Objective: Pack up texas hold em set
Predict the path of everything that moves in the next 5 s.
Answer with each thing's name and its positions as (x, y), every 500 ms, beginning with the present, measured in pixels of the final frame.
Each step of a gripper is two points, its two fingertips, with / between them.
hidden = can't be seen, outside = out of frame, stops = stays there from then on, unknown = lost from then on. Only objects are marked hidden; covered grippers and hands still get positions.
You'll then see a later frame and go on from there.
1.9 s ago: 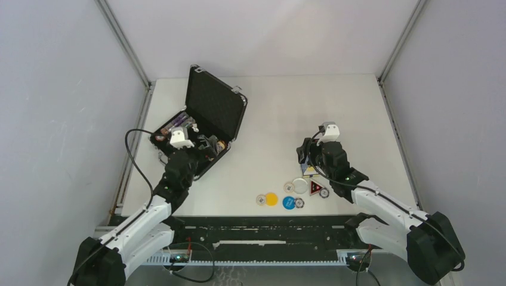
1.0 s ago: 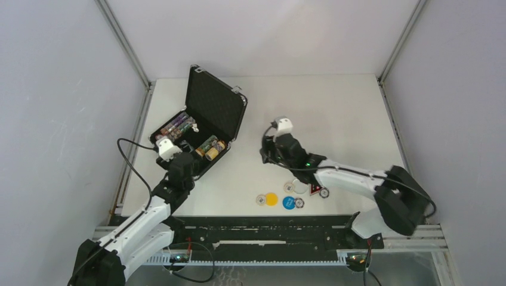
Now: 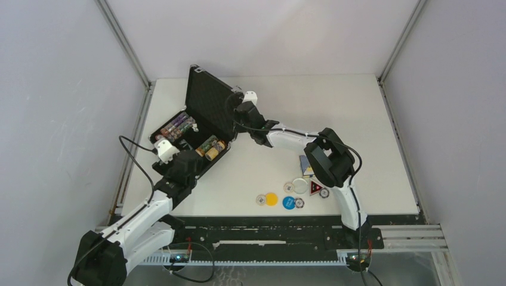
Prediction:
black poker chip case: (202, 124) (217, 118) (233, 112) (237, 110) (237, 110) (237, 110) (238, 110) (239, 110) (241, 109) (245, 110) (244, 114)
robot's left gripper: (171, 165)/(189, 150) (171, 164)/(189, 150) (172, 164)/(190, 151) (173, 140)/(193, 129) (174, 114)/(193, 114) (179, 122)/(194, 125) (183, 129)/(193, 132) (190, 130)/(190, 130) (193, 132)/(193, 132) (204, 143)/(204, 143) (208, 154)/(208, 154)
robot's right gripper: (232, 123)/(238, 122) (238, 118)/(244, 118) (268, 107)/(273, 107) (270, 98)/(285, 99) (263, 122)/(278, 122) (262, 126)/(277, 125) (263, 131)/(278, 131) (264, 133)/(278, 132) (265, 132)/(279, 131) (267, 135)/(281, 134) (272, 135)/(281, 135)

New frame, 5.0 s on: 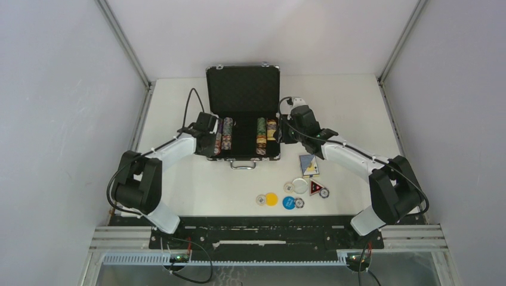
robot's left gripper: (208, 154)/(208, 154) (209, 155)/(209, 155) (213, 161)/(213, 161) (211, 165)/(213, 165) (200, 160)/(212, 163) (191, 136)/(215, 134) (195, 133)/(219, 131) (196, 134)/(220, 133) (196, 137)/(220, 135) (188, 142)/(211, 136) (190, 144)/(212, 137)
robot's right gripper: (273, 135)/(281, 135) (277, 150)/(283, 150) (282, 149)/(282, 149) (278, 157)/(286, 156) (275, 150)/(284, 149) (265, 123)/(274, 122) (266, 122)/(272, 121) (268, 124)/(273, 124) (271, 134)/(274, 133) (267, 161)/(267, 161) (266, 163)/(266, 163)

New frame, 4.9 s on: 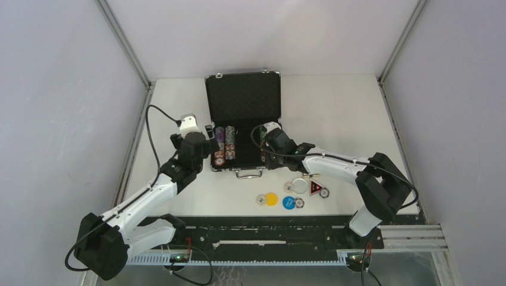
robot's right gripper: (266, 163)/(266, 163) (266, 165)/(266, 165) (269, 160)/(269, 160) (269, 159)/(269, 159) (267, 150)/(267, 150) (267, 149)/(267, 149) (265, 155)/(265, 155) (267, 163)/(267, 163) (267, 162)/(267, 162) (267, 155)/(267, 155) (267, 155)/(267, 155)

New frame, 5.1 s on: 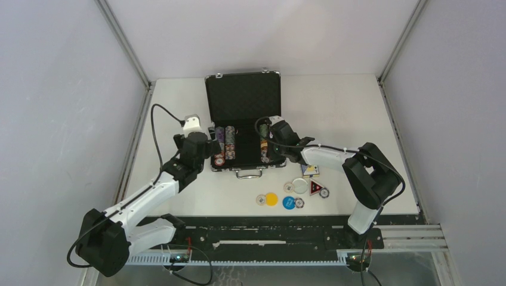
robot's left gripper: (192, 145)/(215, 140) (196, 143)/(215, 139) (210, 142)/(218, 141) (220, 141)/(240, 141) (223, 141)/(242, 141) stops
robot's right gripper: (267, 155)/(267, 155) (261, 156)/(264, 154) (272, 154)/(280, 152) (294, 176)/(310, 173) (290, 194)/(306, 190) (291, 198)/(306, 194) (293, 206)/(308, 203) (288, 204)/(304, 201) (284, 206)/(300, 202) (286, 202)/(302, 199) (289, 207)/(305, 203)

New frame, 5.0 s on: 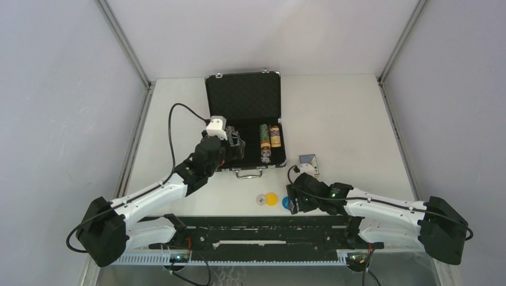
robot's left gripper: (225, 141)/(244, 142) (226, 141)/(244, 142) (226, 141)/(244, 142) (226, 141)/(245, 143) (226, 141)/(245, 143) (227, 142)/(245, 143) (227, 143)/(245, 144) (248, 149)/(263, 153) (266, 170)/(275, 173) (273, 177)/(279, 177) (278, 181)/(283, 181)
robot's right gripper: (289, 208)/(305, 204) (288, 208)/(304, 204) (288, 209)/(302, 205) (289, 211)/(304, 207) (290, 210)/(302, 207) (291, 209)/(300, 206) (290, 208)/(300, 205) (286, 199)/(295, 195) (283, 194)/(292, 189) (278, 191)/(287, 185) (277, 189)/(286, 184)

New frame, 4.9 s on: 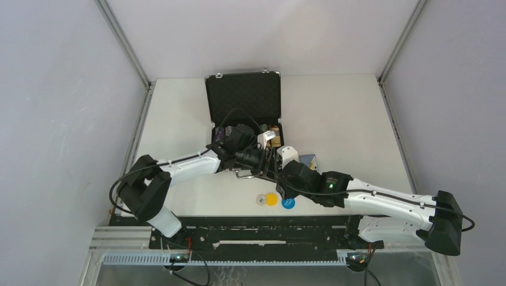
grey and white poker chip: hidden hidden hidden hidden (274, 160) (257, 154) (242, 155) (234, 159) (230, 158) stops
robot's left gripper: (277, 181)/(283, 181) (280, 184)/(284, 184) (282, 187)/(284, 187) (283, 188)/(283, 188) (277, 165)/(277, 165) (260, 148)/(260, 148) (242, 149)/(242, 149) (234, 160)/(234, 160) (231, 162)/(231, 162) (229, 156)/(229, 156) (229, 156)/(229, 156)
robot's right gripper: (277, 189)/(286, 184) (278, 190)/(287, 184) (278, 190)/(287, 185) (278, 191)/(287, 185) (280, 187)/(296, 178) (288, 177)/(304, 170) (275, 174)/(290, 167) stops

